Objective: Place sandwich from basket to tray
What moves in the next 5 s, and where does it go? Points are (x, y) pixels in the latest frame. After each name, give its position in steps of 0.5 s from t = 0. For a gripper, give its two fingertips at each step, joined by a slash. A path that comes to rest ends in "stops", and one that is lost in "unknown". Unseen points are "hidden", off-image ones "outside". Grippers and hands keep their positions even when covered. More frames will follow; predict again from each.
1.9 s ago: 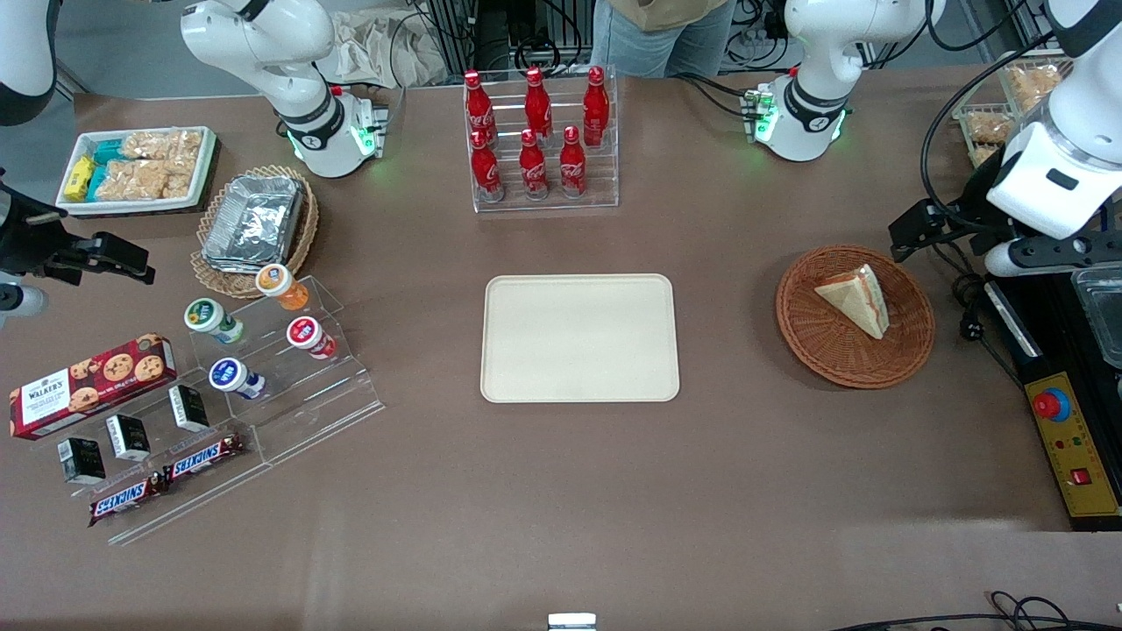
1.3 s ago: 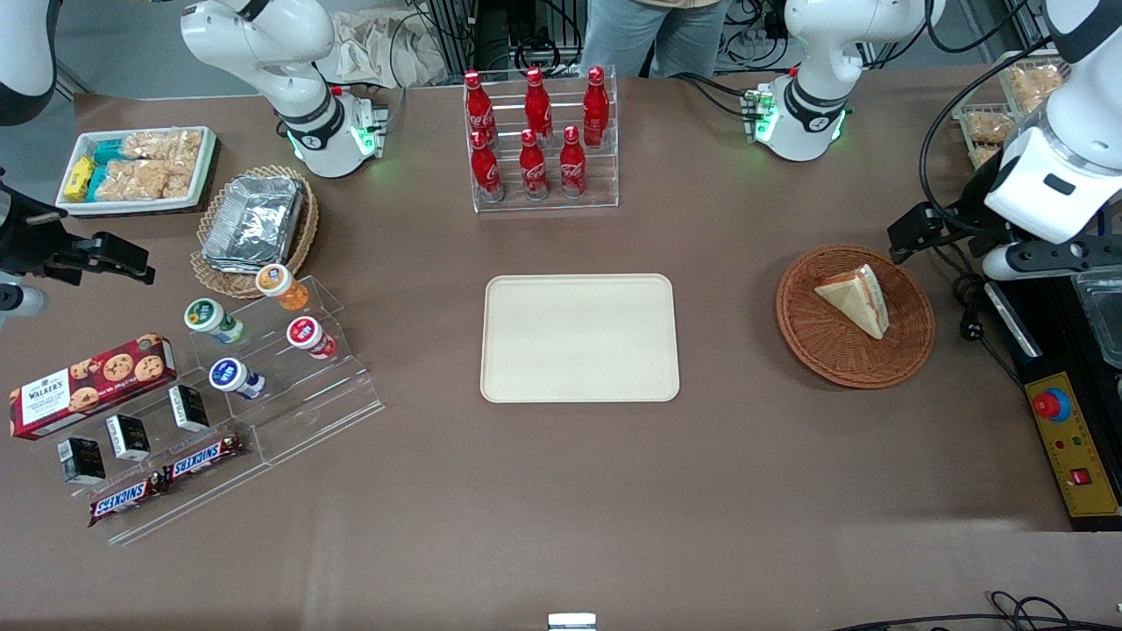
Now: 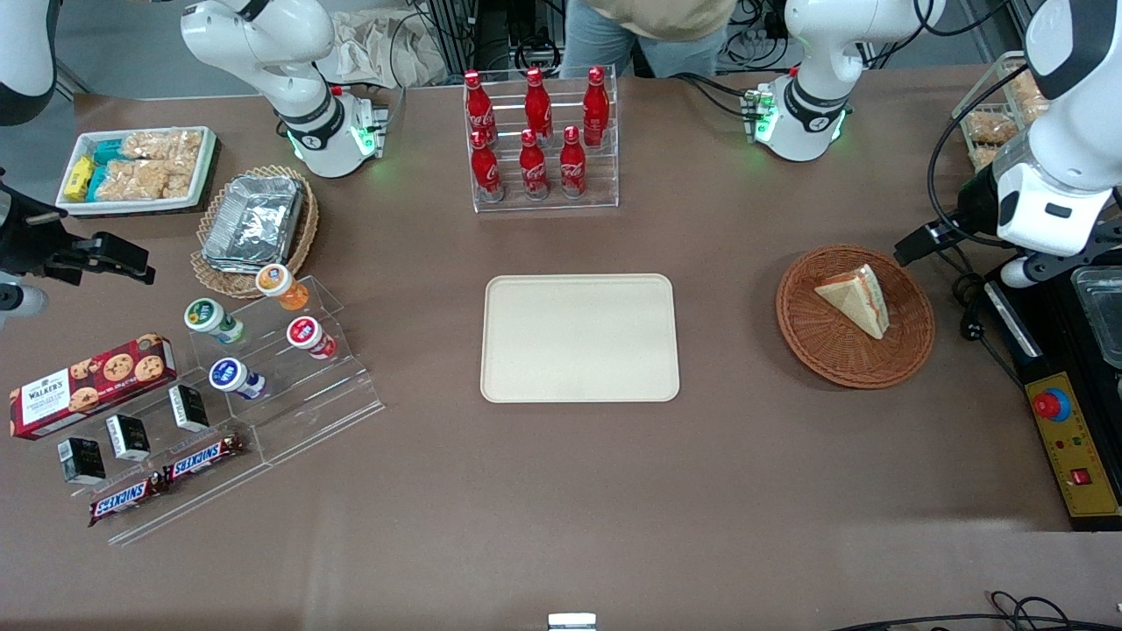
gripper: (901, 262)/(955, 236) (896, 262)/(940, 233) (879, 272)/(917, 240) (865, 284)/(901, 253) (853, 296)/(885, 261) (852, 302)/(882, 268) (860, 299)/(889, 265) (853, 299)/(881, 265) (845, 298)/(874, 266) (846, 299)/(868, 274) (850, 295)/(861, 284)

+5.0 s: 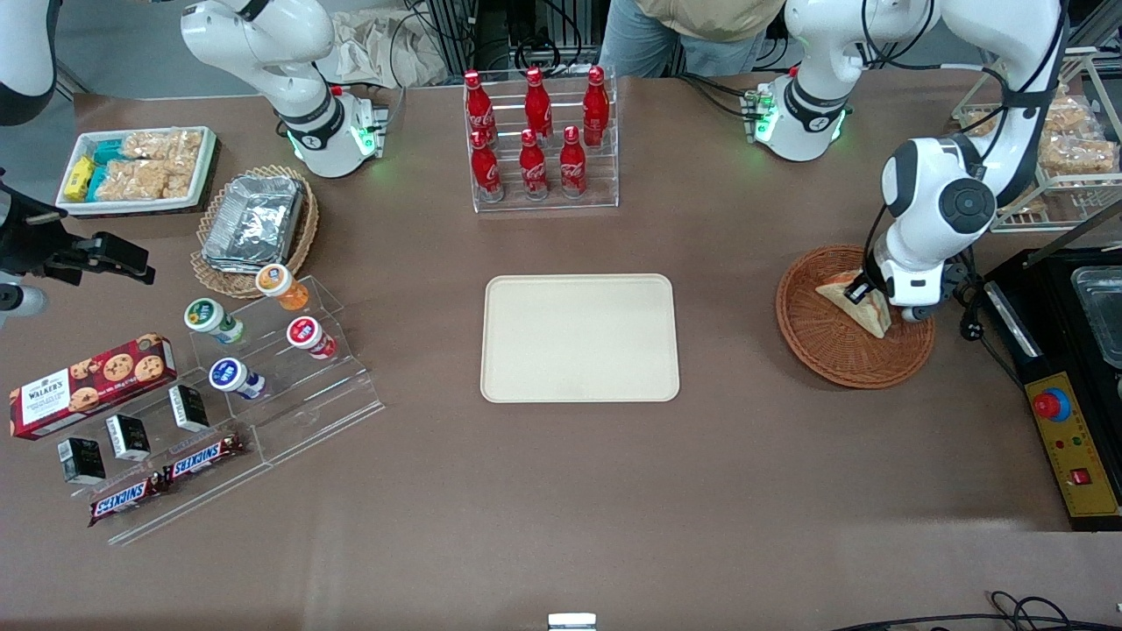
triangular sandwich: (857, 298) (857, 298) (843, 298) (769, 293) (718, 300) (684, 310) (666, 317) (658, 321) stops
gripper: (850, 295)/(861, 284) (852, 288)/(861, 280) (840, 281)/(851, 278) (769, 273)/(781, 273) (699, 263)/(711, 264) (677, 285)/(688, 284) (661, 296)/(671, 296) (653, 301)/(664, 301) (652, 305)/(662, 305) (641, 306)/(674, 305) (633, 305)/(679, 304)

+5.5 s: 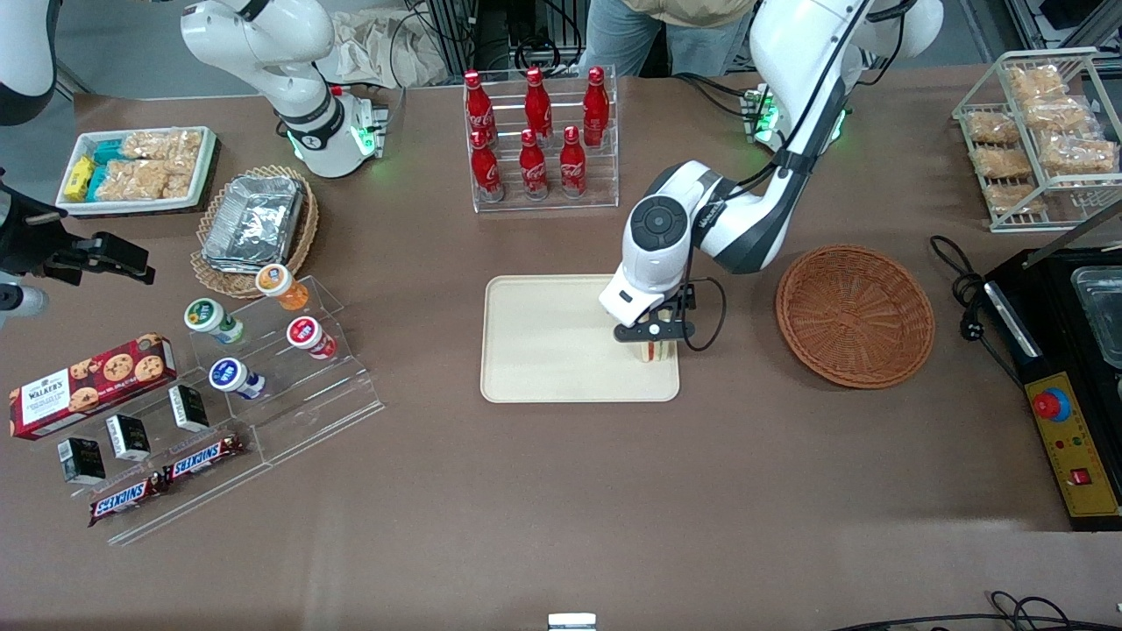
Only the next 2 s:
gripper: (625, 315)/(673, 312) (641, 323)/(696, 316) (718, 329)/(780, 324) (850, 336)/(919, 332) (886, 271)/(958, 272)

